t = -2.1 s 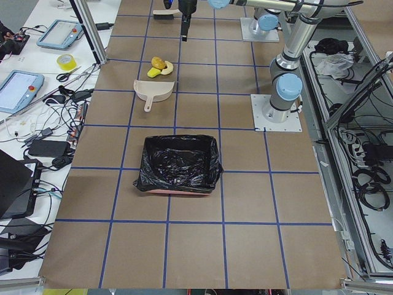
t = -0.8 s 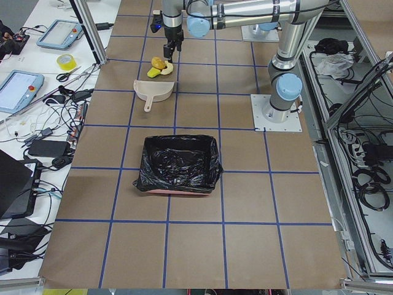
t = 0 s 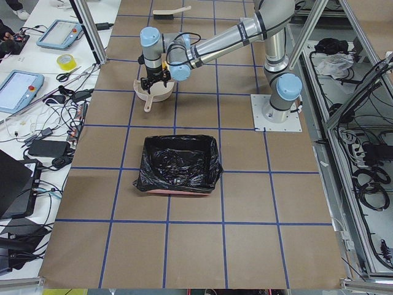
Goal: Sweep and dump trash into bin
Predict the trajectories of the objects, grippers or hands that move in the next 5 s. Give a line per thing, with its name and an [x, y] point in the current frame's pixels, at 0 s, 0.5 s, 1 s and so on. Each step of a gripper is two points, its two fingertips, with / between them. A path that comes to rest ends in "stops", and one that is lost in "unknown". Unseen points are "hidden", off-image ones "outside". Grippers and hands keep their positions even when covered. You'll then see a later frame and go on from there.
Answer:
robot's left gripper: [150, 93]/[165, 87] [145, 98]/[161, 95] [143, 100]/[160, 99] [143, 102]/[159, 102] [143, 103]/[159, 103] [145, 104]/[158, 104] [148, 105]/[154, 105] stops
robot's right gripper: outside outside outside outside [189, 5]/outside [187, 11]/[186, 4] [186, 12]/[186, 6] [186, 12]/[186, 7] [186, 12]/[185, 8] [185, 11]/[185, 9] [181, 11]/[181, 9]

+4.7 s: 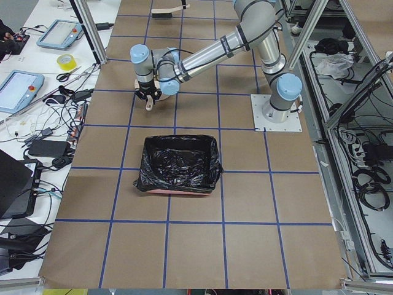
beige hand brush with black bristles: [166, 12] [161, 16] [163, 25] [166, 35] [168, 44] [170, 50] [172, 56] hidden hidden hidden hidden
robot's right gripper: [184, 10]/[184, 8] [180, 14]/[179, 12] [179, 26]/[179, 24] [183, 37]/[183, 35] [187, 45]/[188, 43] [192, 52]/[193, 49] [192, 57]/[194, 54] [191, 63]/[192, 61] [187, 68]/[188, 66] [186, 74]/[187, 71] [184, 78]/[185, 76]

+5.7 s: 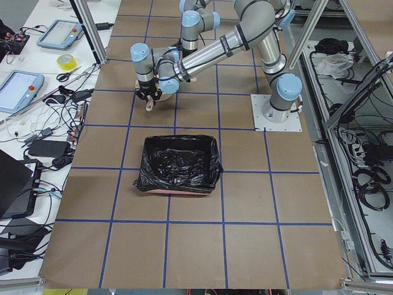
robot's right gripper: [188, 82]/[189, 80] [188, 80]/[190, 78] [188, 73]/[189, 71] [183, 63]/[185, 61] [178, 56]/[180, 54] [175, 59]/[176, 57] [174, 66]/[175, 63] [177, 72]/[178, 69] [177, 76]/[179, 74] stops

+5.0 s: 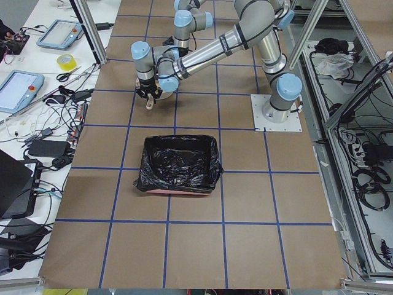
beige dustpan: [155, 90] [154, 89] [154, 87] [153, 84] [151, 79] [151, 82] [158, 103] [168, 128] [171, 149] [174, 167] [172, 166]
beige hand brush with black bristles: hidden hidden [152, 35] [154, 25] [157, 13] [160, 5] [163, 9] [165, 12] stops
orange-brown potato-shaped piece: hidden hidden hidden hidden hidden [141, 83] [147, 102] [154, 126] [157, 143] [159, 158] hidden
pale curved bread piece: hidden hidden hidden hidden hidden [162, 84] [172, 102] [181, 126] [183, 146] [184, 163] [184, 166]
robot's left gripper: [149, 103]/[155, 103] [149, 103]/[155, 103] [149, 101]/[155, 102] [148, 96]/[154, 96] [151, 95]/[157, 93] [154, 102]/[161, 101] [162, 125]/[169, 123] [169, 153]/[177, 151] [177, 178]/[186, 177] [163, 185]/[173, 185] [150, 184]/[160, 185]
robot's right gripper: [178, 78]/[180, 76] [174, 71]/[176, 68] [173, 46]/[174, 44] [176, 20]/[176, 17] [176, 7]/[176, 5] [178, 6]/[178, 4] [180, 10]/[180, 8] [182, 13]/[182, 11] stops

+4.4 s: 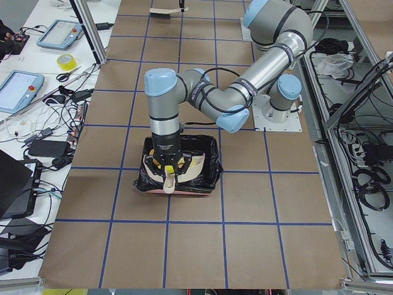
beige dustpan: [174, 167] [172, 166] [171, 165] [167, 146] [161, 111] [161, 98] [161, 89] [159, 89] [157, 91] [155, 92] [154, 93]
bright yellow wedge: [170, 168] [172, 174] [174, 179] stops
robot's left gripper: [167, 185]/[177, 184] [150, 185]/[160, 186] [144, 173]/[154, 174] [141, 142]/[148, 145] [136, 119]/[143, 121] [141, 103]/[147, 104] [144, 102]/[150, 103] [146, 103]/[152, 104] stops
robot's right gripper: [182, 13]/[182, 11] [182, 13]/[182, 11] [180, 10]/[181, 4] outside outside outside outside outside stops

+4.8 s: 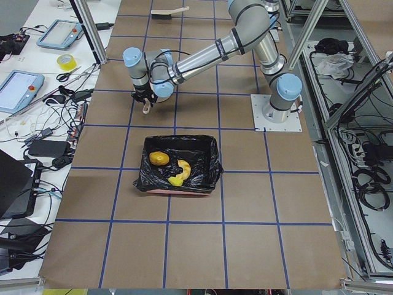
robot's left gripper: [146, 106]/[152, 106] [147, 107]/[153, 106] [144, 105]/[155, 105] [143, 93]/[156, 92] [151, 78]/[164, 75] [163, 66]/[176, 59] [171, 62]/[180, 53] [175, 60]/[178, 48] [177, 53]/[178, 41] stops

